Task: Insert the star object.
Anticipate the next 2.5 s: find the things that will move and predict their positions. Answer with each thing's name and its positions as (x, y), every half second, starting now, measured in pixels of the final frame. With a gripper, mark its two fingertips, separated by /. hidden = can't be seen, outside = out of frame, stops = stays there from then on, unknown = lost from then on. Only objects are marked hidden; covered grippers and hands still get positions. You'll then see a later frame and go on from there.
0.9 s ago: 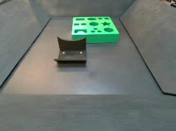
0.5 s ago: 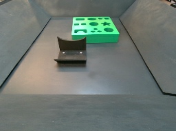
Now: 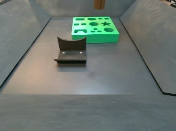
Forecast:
brown star peg: (100, 0) (103, 5) (107, 10) (108, 13) (107, 16) (106, 18)
robot gripper: outside outside (104, 3)/(113, 3) (103, 4)/(113, 5) (103, 7)/(112, 8) (102, 9)/(111, 11)

